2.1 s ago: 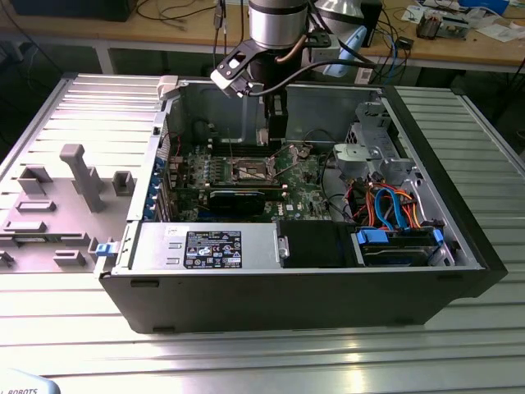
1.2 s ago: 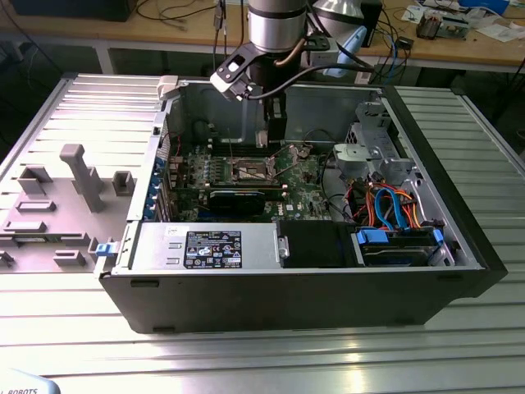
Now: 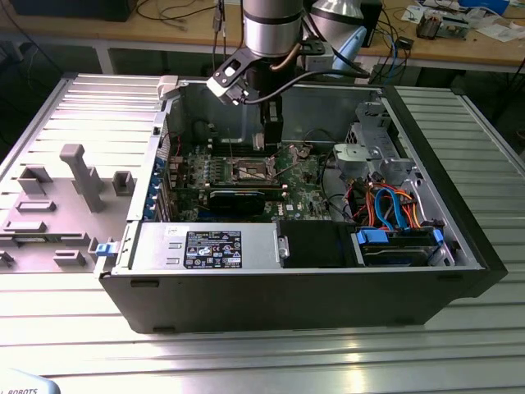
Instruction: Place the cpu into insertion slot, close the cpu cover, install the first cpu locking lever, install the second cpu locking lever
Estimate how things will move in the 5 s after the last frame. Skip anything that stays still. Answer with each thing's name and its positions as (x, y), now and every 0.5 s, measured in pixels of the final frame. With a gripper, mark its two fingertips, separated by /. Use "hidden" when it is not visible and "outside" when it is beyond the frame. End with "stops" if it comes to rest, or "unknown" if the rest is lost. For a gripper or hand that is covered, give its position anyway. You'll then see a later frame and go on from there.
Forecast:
silver CPU chip: (265, 142) (263, 144) (261, 145) (260, 147) (259, 147) (259, 148) (259, 149) (258, 151) (257, 154) (256, 156) (254, 157)
gripper: (270, 152)/(268, 136) (265, 155)/(262, 139) (264, 155)/(262, 139) (264, 155)/(262, 139) (264, 156)/(262, 140) (264, 158)/(262, 141) (264, 159)/(262, 143) (263, 160)/(261, 144) (262, 164)/(260, 147) stops

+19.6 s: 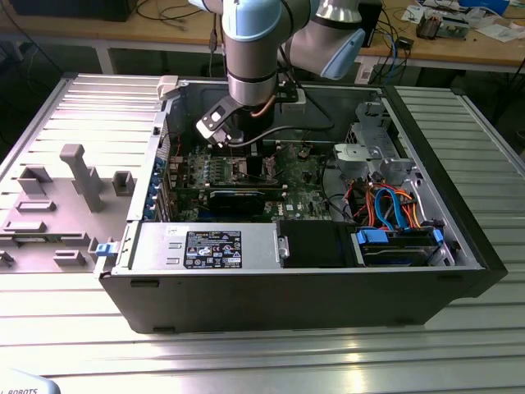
gripper: (254, 178)/(253, 158) (254, 177)/(253, 157) (254, 176)/(253, 156) (254, 175)/(253, 155) (254, 174)/(253, 157) (254, 169)/(254, 163) (254, 165)/(254, 165) (254, 165)/(254, 165) (254, 165)/(254, 165) (253, 163)/(253, 163) (254, 159)/(254, 159)

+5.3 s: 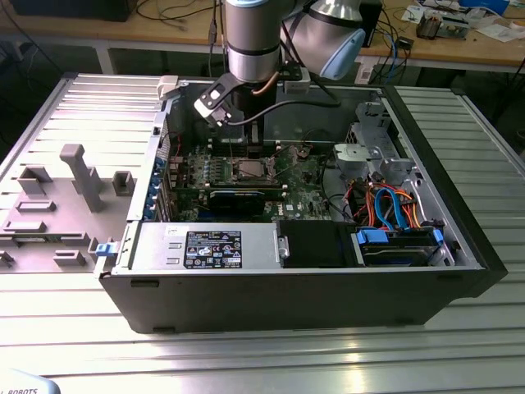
gripper: (254, 157)/(254, 157) (254, 157)/(254, 157) (254, 157)/(254, 156) (254, 155)/(254, 155) (254, 153)/(254, 153) (254, 148)/(254, 148) stops

